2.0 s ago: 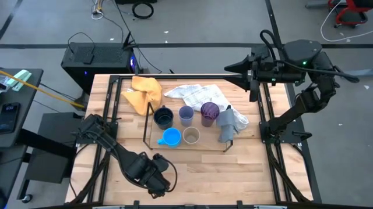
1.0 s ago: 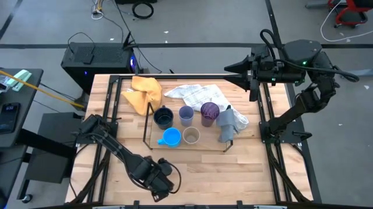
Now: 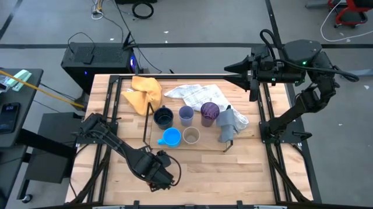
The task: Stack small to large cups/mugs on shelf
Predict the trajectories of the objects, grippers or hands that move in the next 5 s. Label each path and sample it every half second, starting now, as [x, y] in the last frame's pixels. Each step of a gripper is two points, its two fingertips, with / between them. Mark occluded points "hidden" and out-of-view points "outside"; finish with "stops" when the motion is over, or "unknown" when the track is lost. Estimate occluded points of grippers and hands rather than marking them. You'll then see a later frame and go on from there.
orange plastic cup: hidden hidden hidden [162, 180] [178, 168] [204, 148] [211, 138] [214, 131] [216, 122] [216, 104] [198, 83]
robot's left gripper: [152, 165]/[155, 173] [153, 167]/[155, 174] [154, 169]/[155, 176] [156, 171]/[156, 171] [169, 162]/[169, 162] [195, 138]/[195, 138] [216, 121]/[216, 121] [212, 124]/[212, 124] [205, 113]/[205, 114] [208, 101]/[208, 101] [189, 73]/[189, 74]
robot's right gripper: [224, 76]/[225, 69] [224, 76]/[225, 69] [224, 76]/[225, 69] [224, 76]/[225, 69] [231, 74]/[232, 66] [244, 70]/[246, 63] [249, 69]/[251, 62] [249, 71]/[251, 64] [243, 78]/[247, 73] [241, 75]/[246, 70] [239, 79]/[243, 74]

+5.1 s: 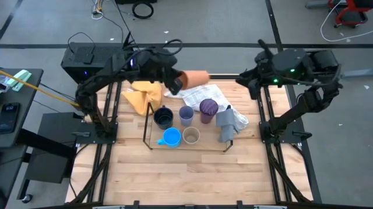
orange plastic cup: [194, 79] [188, 81] [183, 83] [189, 80] [193, 80] [195, 80] [196, 80] [195, 82] [193, 85] stops
robot's left gripper: [182, 74]/[182, 74] [166, 73]/[166, 73] [174, 78]/[174, 78] [183, 74]/[183, 74] [185, 74]/[185, 74] [188, 75]/[188, 75] [187, 75]/[187, 75] [188, 76]/[188, 76] [186, 80]/[186, 80] [190, 83]/[190, 83] [188, 85]/[188, 85]
robot's right gripper: [236, 81]/[240, 76] [215, 83]/[220, 77] [196, 78]/[201, 74] [195, 73]/[200, 69] [191, 73]/[197, 70] [191, 74]/[197, 71] [192, 73]/[198, 69] [192, 78]/[197, 72] [201, 95]/[199, 86] [196, 91]/[194, 81] [193, 95]/[191, 86]

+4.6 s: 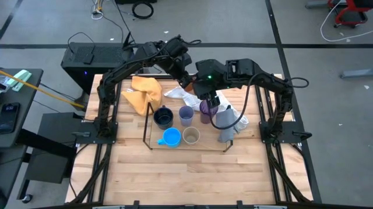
orange plastic cup: [194, 87] [193, 88] [193, 87] [192, 81] [192, 80] [192, 80] [197, 89] [205, 104] [212, 120] [213, 126] [213, 132]
robot's left gripper: [190, 82]/[190, 82] [187, 85]/[187, 85] [189, 82]/[189, 82] [187, 76]/[187, 76] [187, 75]/[187, 75] [187, 75]/[187, 75] [187, 74]/[187, 74] [191, 81]/[191, 81] [204, 108]/[204, 108] [206, 122]/[206, 122] [208, 124]/[208, 124]
robot's right gripper: [196, 91]/[194, 82] [193, 95]/[191, 86] [194, 92]/[191, 84] [194, 88]/[192, 80] [194, 87]/[192, 80] [193, 86]/[192, 81] [196, 81]/[196, 75] [224, 54]/[227, 47] [232, 47]/[235, 41] [237, 47]/[241, 41] [243, 44]/[247, 39]

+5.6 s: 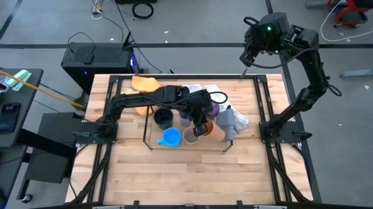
orange plastic cup: [212, 131] [212, 132] [212, 133] [211, 135] [208, 134] [214, 129] [217, 121] [209, 135] stops
robot's left gripper: [207, 121]/[207, 121] [206, 124]/[206, 124] [208, 125]/[208, 125] [207, 127]/[207, 127] [204, 126]/[205, 126] [209, 123]/[209, 123] [211, 110]/[211, 110] [206, 127]/[206, 127] stops

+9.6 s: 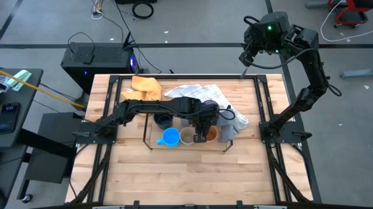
robot's left gripper: [207, 126]/[207, 130] [207, 125]/[207, 131] [211, 124]/[211, 130] [212, 96]/[212, 104] [142, 77]/[143, 84] [114, 80]/[116, 85] [123, 114]/[122, 118] [130, 122]/[129, 124] [142, 130]/[142, 130] [144, 122]/[144, 122] [144, 117]/[144, 118]
robot's right gripper: [241, 44]/[245, 39] [241, 45]/[245, 40] [241, 46]/[245, 40] [245, 45]/[249, 40] [269, 43]/[273, 38] [273, 46]/[277, 41] [265, 32]/[269, 29] [249, 29]/[252, 26] [250, 28]/[253, 26] [249, 29]/[253, 26] [252, 29]/[256, 26]

